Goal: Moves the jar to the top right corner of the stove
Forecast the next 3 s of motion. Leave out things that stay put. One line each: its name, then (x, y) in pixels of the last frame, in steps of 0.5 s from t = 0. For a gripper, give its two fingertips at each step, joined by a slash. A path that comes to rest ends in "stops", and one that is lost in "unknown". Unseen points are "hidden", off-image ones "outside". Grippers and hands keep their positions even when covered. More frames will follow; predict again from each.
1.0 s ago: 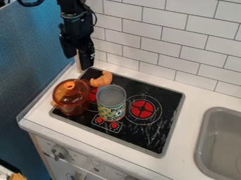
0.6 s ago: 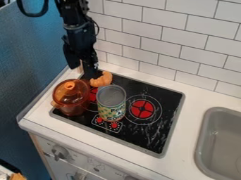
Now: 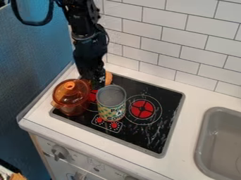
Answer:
peas and carrots can: (111, 103) (112, 103) (114, 102) (116, 100) (133, 98) (155, 95) (171, 94)
black robot gripper: (96, 89)/(84, 82) (98, 101)/(95, 98) (101, 105)/(98, 102) (104, 109)/(101, 106) (121, 107)/(117, 104) (141, 104)/(137, 101) (155, 102)/(152, 99)

